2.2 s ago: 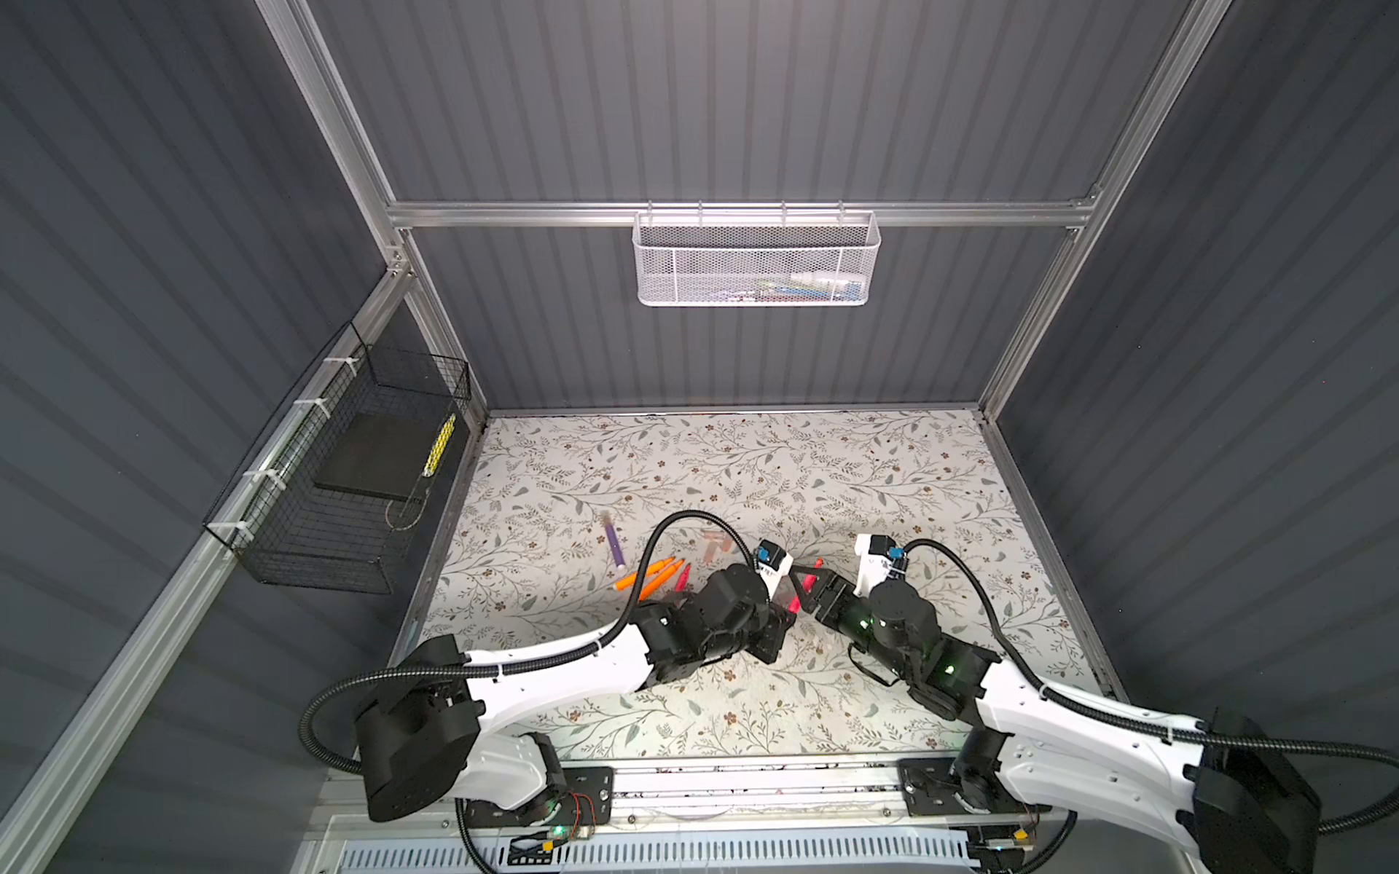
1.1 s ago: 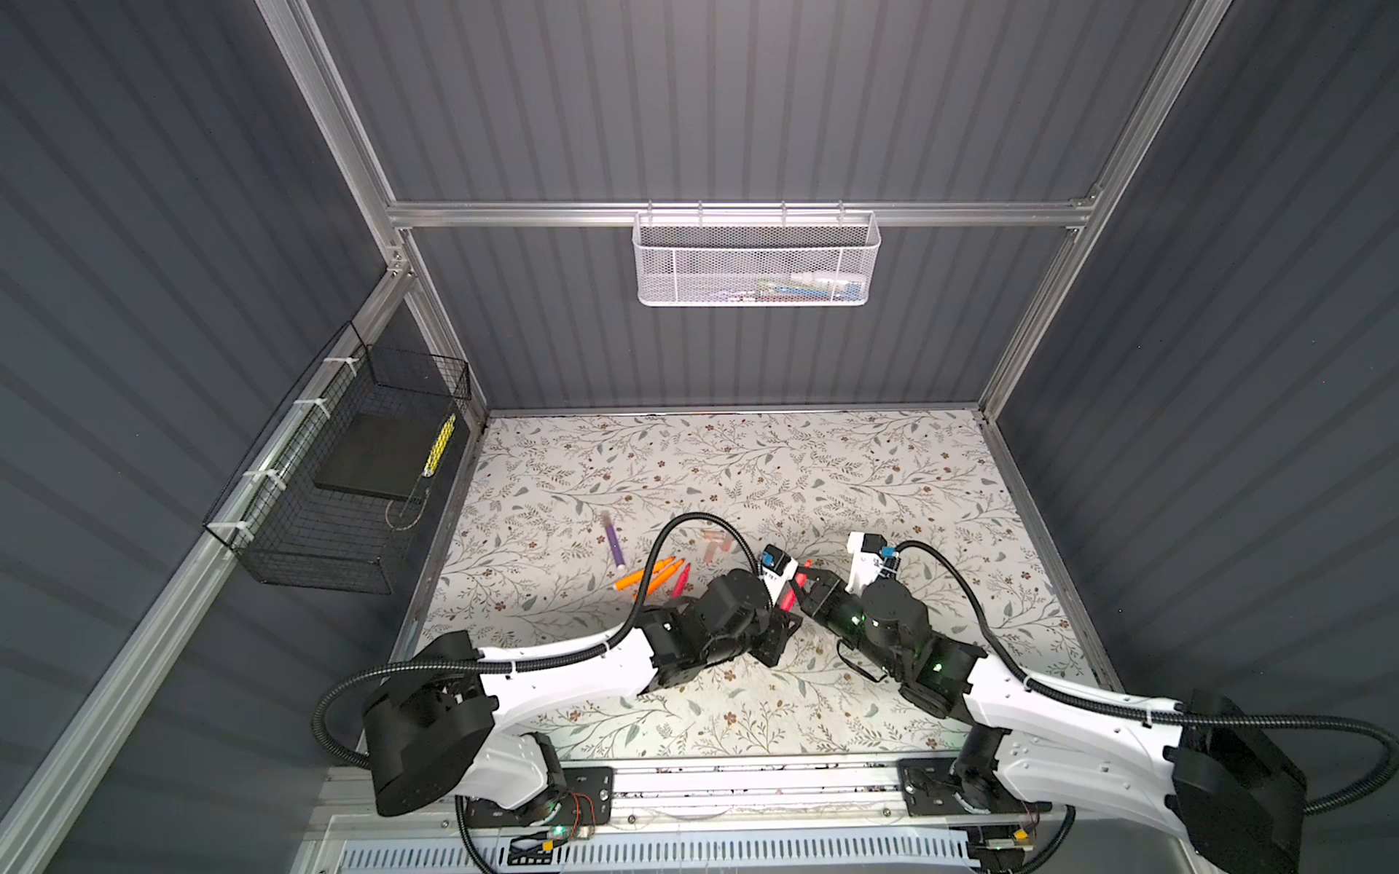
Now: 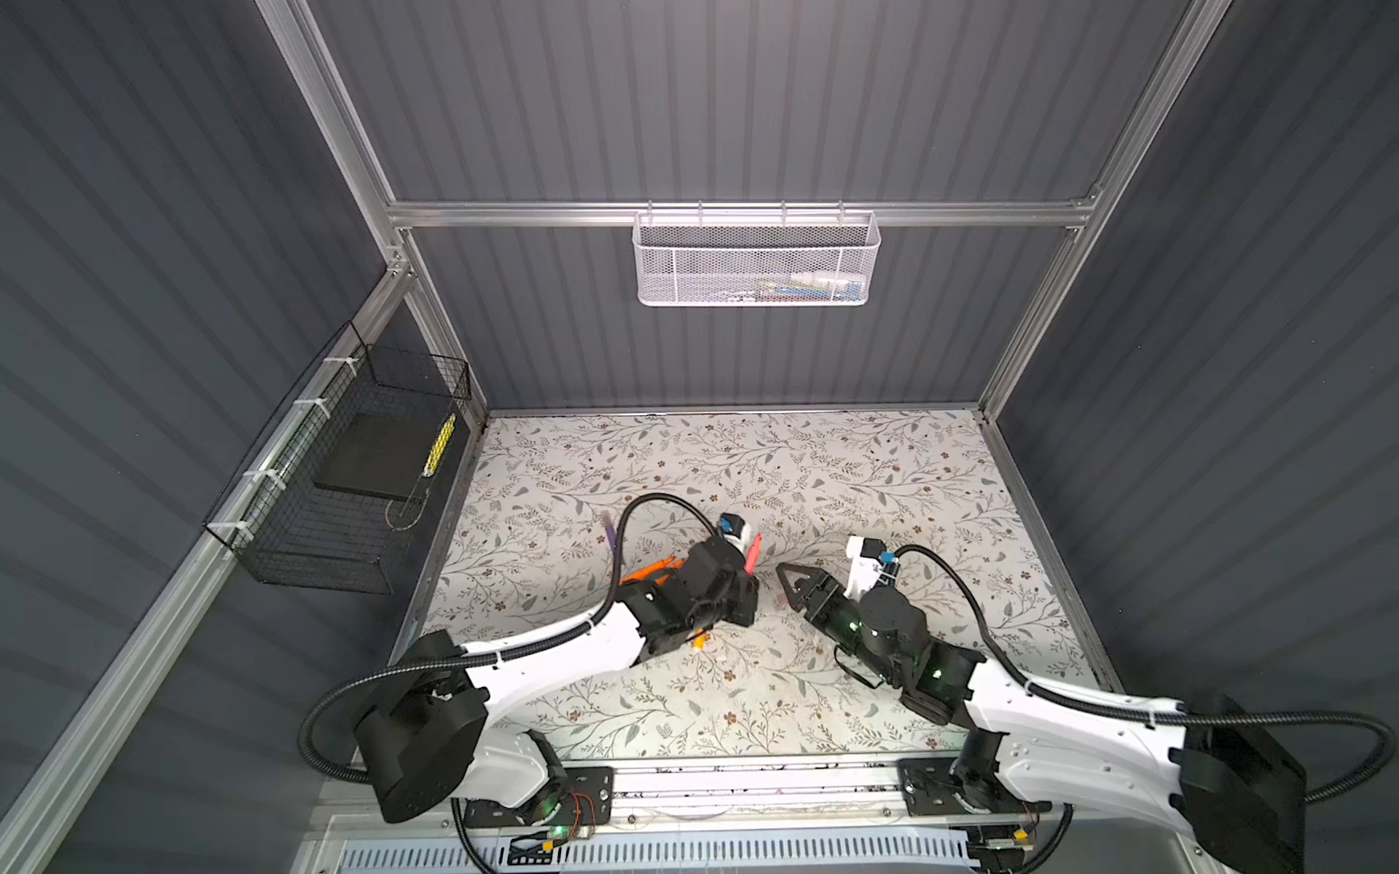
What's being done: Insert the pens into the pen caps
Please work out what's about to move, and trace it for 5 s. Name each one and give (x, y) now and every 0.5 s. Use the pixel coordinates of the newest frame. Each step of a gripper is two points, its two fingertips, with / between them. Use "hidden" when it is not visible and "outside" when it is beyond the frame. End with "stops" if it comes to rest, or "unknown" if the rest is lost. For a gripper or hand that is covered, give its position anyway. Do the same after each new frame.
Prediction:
pink highlighter pen: (752, 562) (699, 539) stops
robot's left gripper: (752, 586)/(760, 588) (689, 558)/(698, 559) stops
robot's right gripper: (778, 566)/(796, 580) (812, 576)/(836, 590) (788, 578)/(810, 584) (785, 586)/(804, 590) (783, 593)/(802, 597) (779, 591)/(801, 595) (768, 577)/(796, 581) (754, 573)/(780, 576) (752, 576)/(776, 578) (756, 587)/(779, 589) (764, 558)/(791, 561)

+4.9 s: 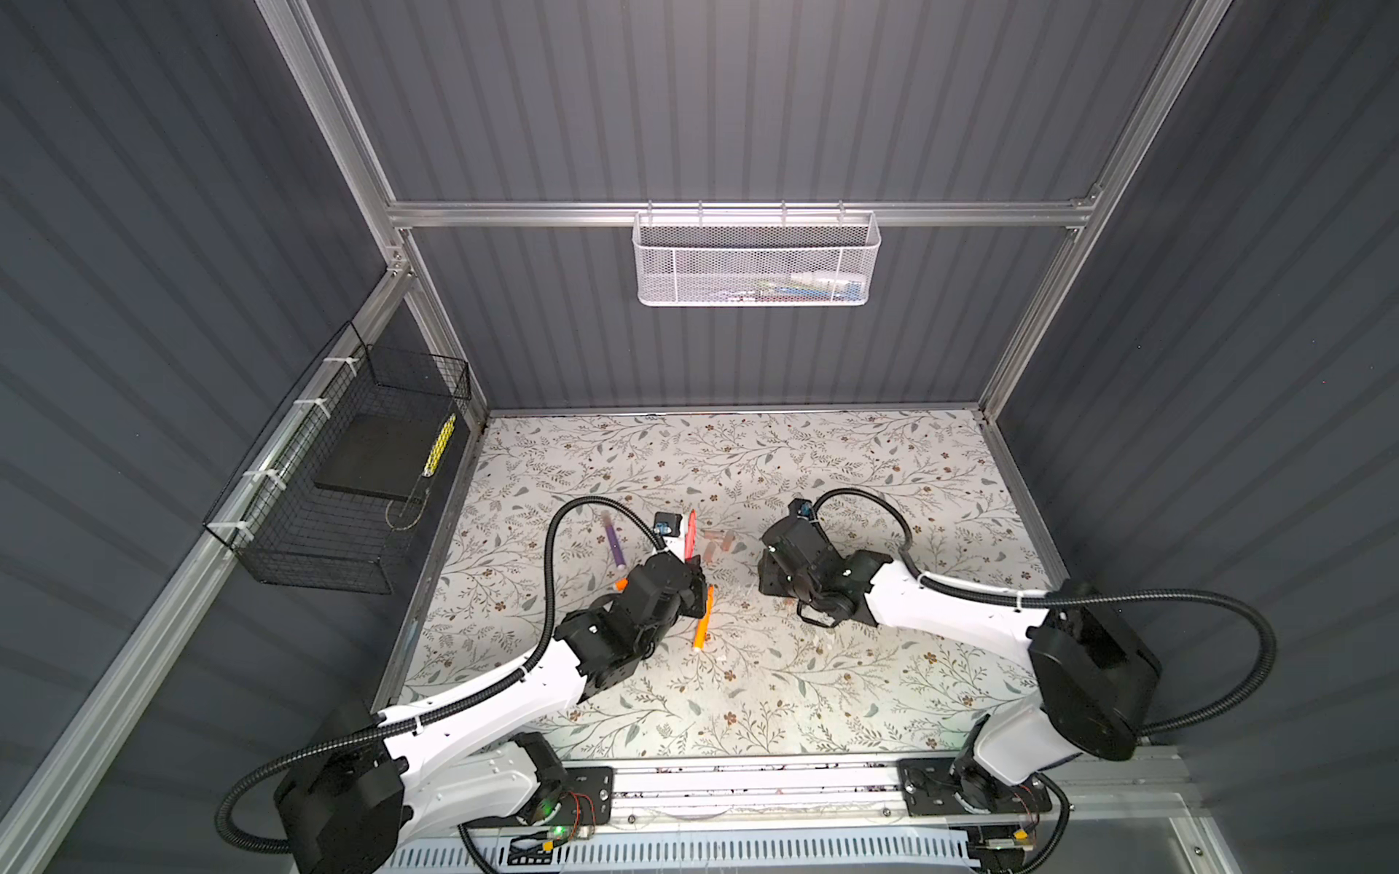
pink highlighter pen: (691, 540) (691, 540) (692, 540) (693, 540) (693, 540) (693, 540) (695, 540) (705, 543) (724, 558) (780, 627) (791, 625)
translucent pink pen cap: hidden (787, 599) hidden hidden hidden hidden hidden hidden (832, 554) (846, 550) (822, 555)
robot's left gripper: (691, 559)/(699, 560) (692, 559)/(701, 560) (693, 559)/(701, 560) (694, 559)/(702, 560) (694, 559)/(703, 560) (695, 559)/(703, 561) (695, 559)/(703, 561) (700, 563)/(709, 564) (730, 569)/(737, 571) (783, 651)/(790, 656) (793, 645)/(800, 650)
robot's right gripper: (759, 566)/(784, 569) (789, 561)/(816, 564) (788, 577)/(813, 578) (786, 581)/(808, 582) (778, 584)/(797, 584) (776, 586)/(792, 586) (778, 587)/(787, 586) (787, 570)/(796, 570) (839, 551)/(845, 553) (850, 550)/(856, 552) (825, 555)/(829, 558)

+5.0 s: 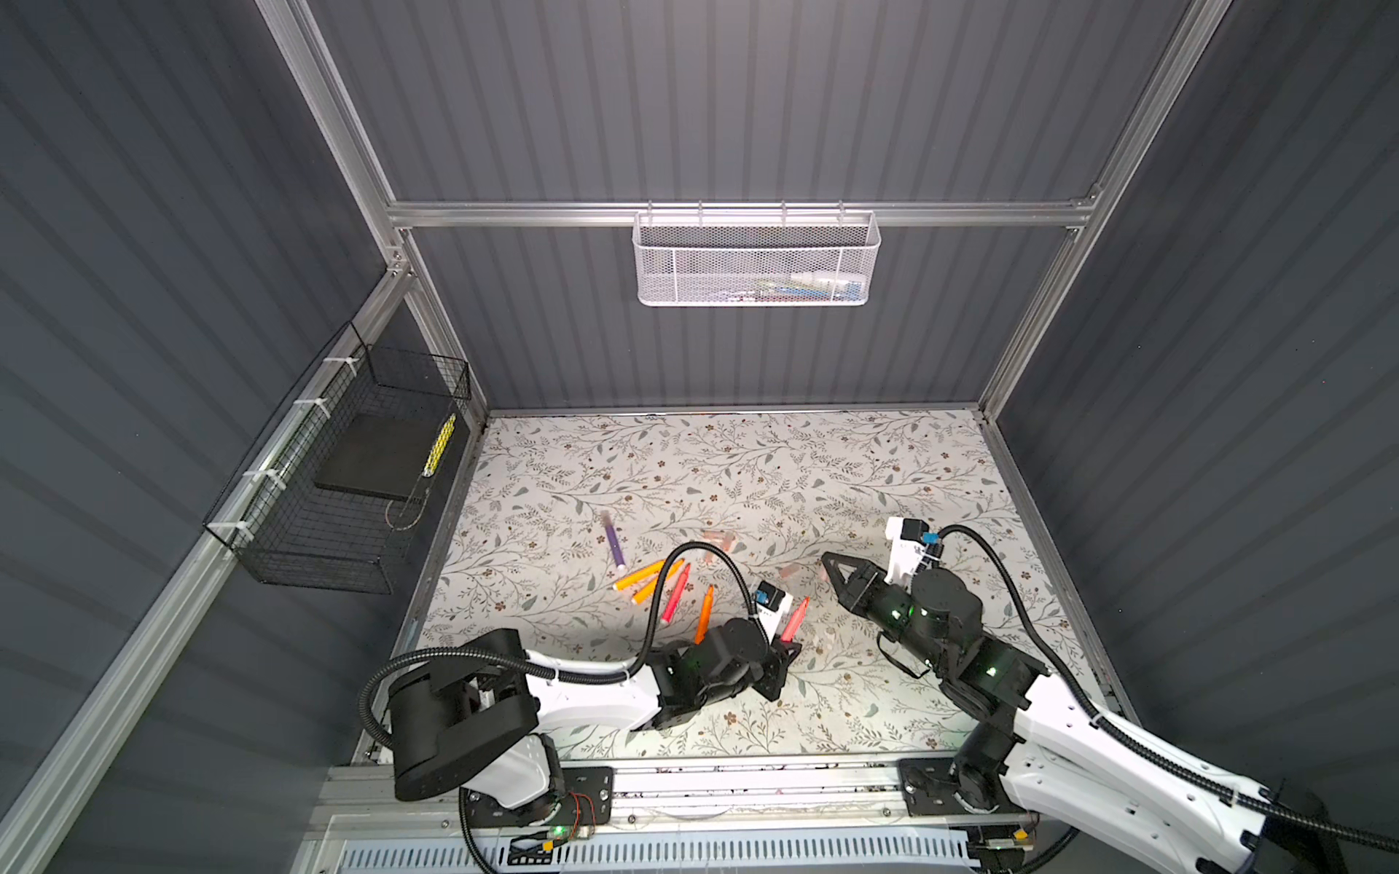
pink highlighter pen: (791, 625) (796, 614) (798, 613) (798, 610) (798, 607) (792, 607) (793, 606) (790, 606) (787, 601) (782, 595) (791, 617)
translucent pink pen cap: (822, 555) (813, 557) (810, 562) (808, 562) (807, 562) (803, 566) (804, 567) (804, 567) (804, 566) (800, 563) (808, 588)
robot's left gripper: (793, 645)/(800, 650) (796, 636)/(804, 640) (801, 633)/(808, 637) (802, 630)/(809, 634) (801, 628)/(808, 632) (800, 617)/(806, 621) (804, 619)/(810, 623) (800, 622)/(805, 628) (801, 617)/(806, 623) (788, 592)/(794, 598) (802, 627)/(808, 635)
robot's right gripper: (825, 555)/(829, 558) (816, 558)/(820, 560) (814, 559)/(819, 561) (818, 557)/(822, 559) (811, 560)/(815, 562) (804, 561)/(809, 563) (803, 560)/(807, 561) (805, 568)/(808, 567) (803, 583)/(806, 577) (808, 611)/(817, 586) (804, 580)/(822, 566)

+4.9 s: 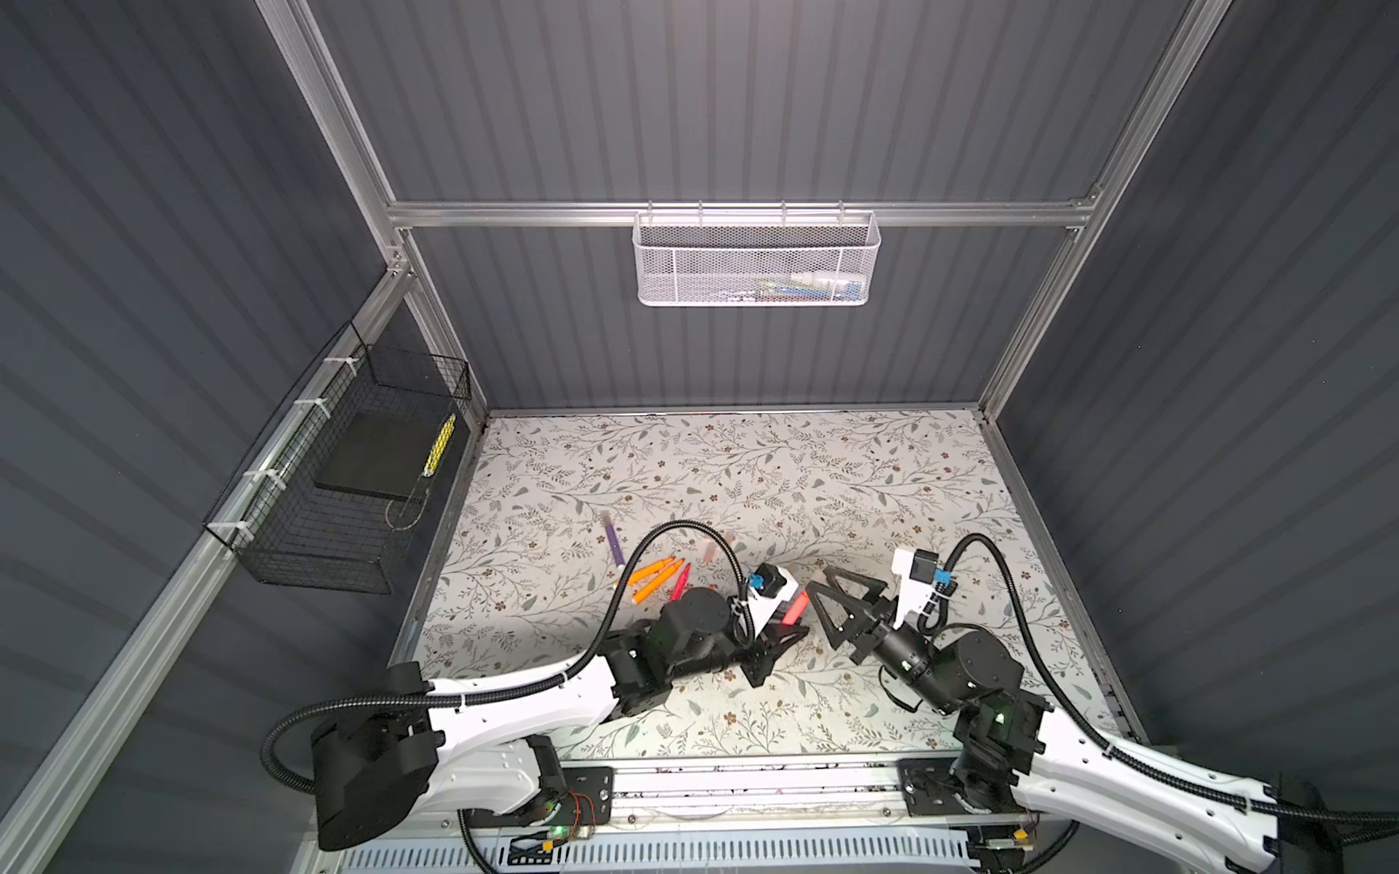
pink highlighter pen: (791, 616) (790, 620) (789, 619) (787, 617) (783, 615) (778, 611) (771, 610) (767, 610) (726, 581) (665, 535) hidden
translucent pink pen cap: (809, 588) (807, 591) (805, 592) (803, 590) (799, 588) (795, 586) (792, 586) (791, 589) (743, 557) (667, 507) hidden
robot's left gripper: (800, 622)/(806, 629) (800, 629)/(805, 637) (800, 629)/(805, 637) (796, 624)/(802, 631) (788, 619)/(794, 626) (785, 617)/(790, 624) (772, 610)/(778, 617) (776, 617)/(780, 624) (724, 546)/(731, 549) (611, 544)/(619, 542) (593, 571)/(600, 567)
robot's right gripper: (809, 584)/(825, 569) (795, 574)/(811, 565) (788, 569)/(803, 562) (793, 566)/(801, 562) (786, 567)/(790, 565) (781, 567)/(785, 564) (775, 565)/(779, 564) (781, 568)/(784, 567) (776, 595)/(794, 587) (797, 522)/(819, 533) (796, 543)/(825, 555)

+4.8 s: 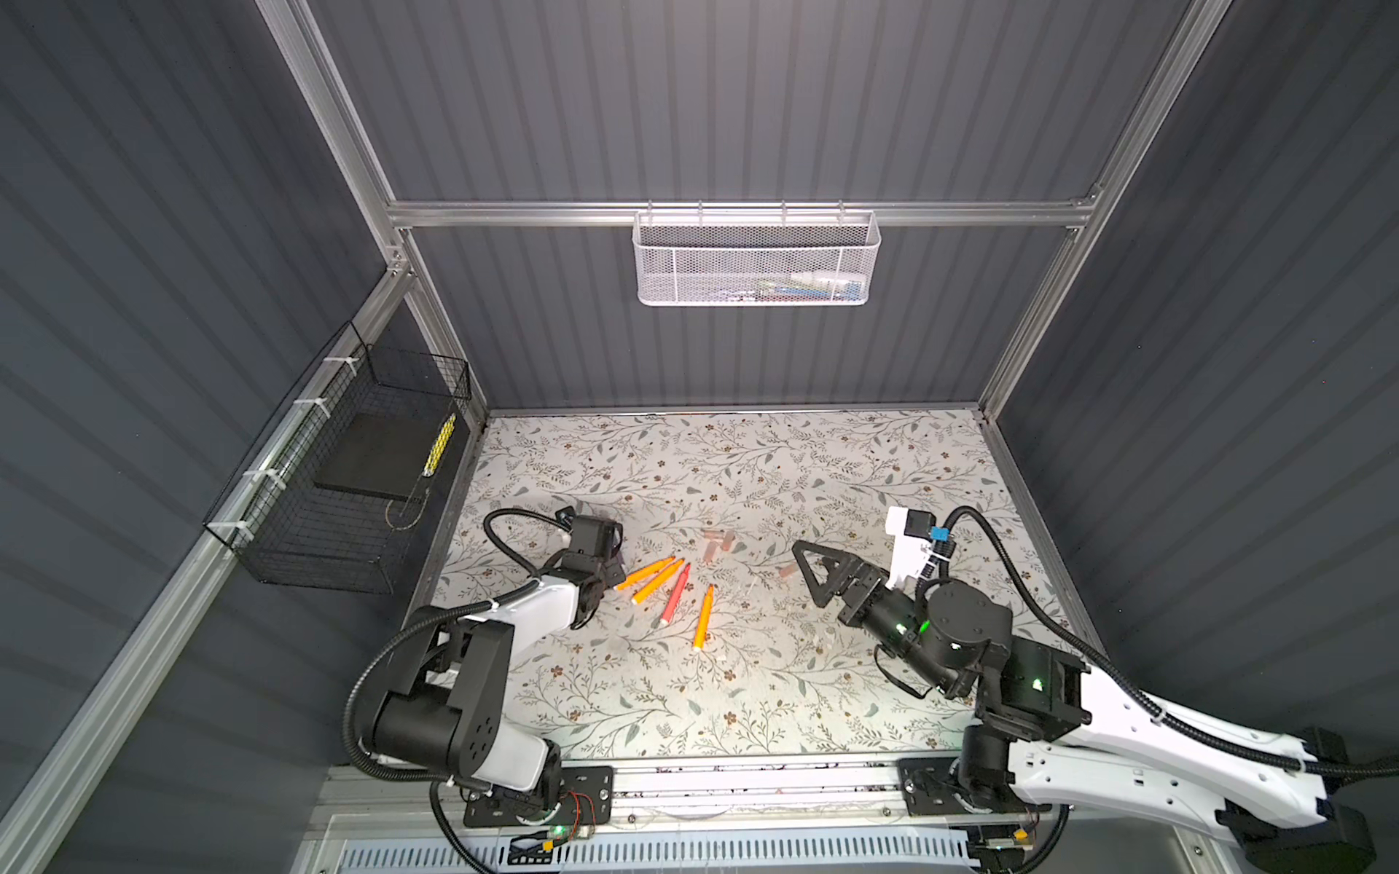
orange highlighter pen: (704, 616) (704, 616) (704, 616) (704, 616) (704, 616) (704, 616) (704, 616) hidden hidden hidden (754, 577)
robot's left gripper: (592, 568)/(599, 565) (595, 555)/(601, 551) (598, 545)/(605, 541) (594, 548)/(606, 540) (581, 527)/(602, 518) (667, 591)/(689, 592) (691, 620)/(712, 625) (690, 634)/(710, 638) (694, 635)/(709, 639) (700, 631)/(708, 634) (728, 603)/(736, 606)
robot's right gripper: (796, 543)/(824, 555) (796, 541)/(826, 553) (837, 556)/(868, 567) (844, 557)/(879, 570) (860, 555)/(899, 570) (859, 557)/(901, 574) (847, 559)/(890, 577) (843, 557)/(885, 576) (839, 557)/(881, 575) (839, 556)/(879, 576) (813, 566)/(848, 586)

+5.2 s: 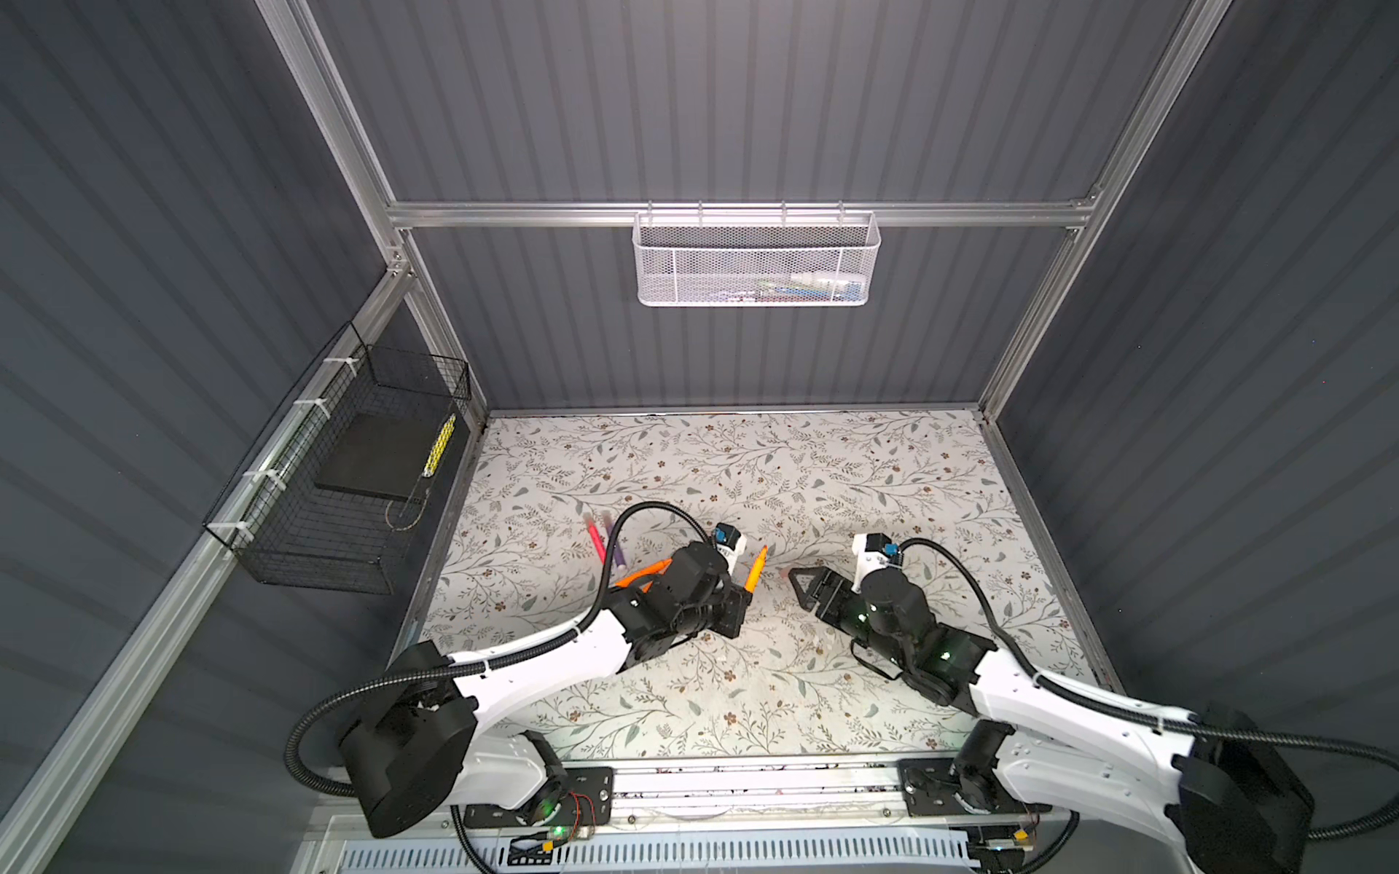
orange highlighter pen: (754, 577) (762, 593) (763, 594) (761, 592) (756, 590) (747, 587) (720, 574) (690, 553) (694, 562) stops
robot's left gripper: (743, 596)/(751, 599) (754, 604)/(761, 608) (757, 609)/(763, 612) (757, 602)/(771, 611) (753, 606)/(769, 615) (753, 606)/(760, 609) (719, 593)/(727, 595) (697, 570)/(705, 570) (704, 574)/(711, 576) stops
robot's right gripper: (791, 571)/(819, 587) (758, 567)/(777, 580) (759, 569)/(763, 572) (751, 572)/(755, 576) (745, 573)/(749, 576) (738, 572)/(742, 576) (759, 557)/(777, 576) (809, 551)/(838, 570) (793, 550)/(823, 563) (787, 560)/(814, 567) (778, 557)/(804, 562)

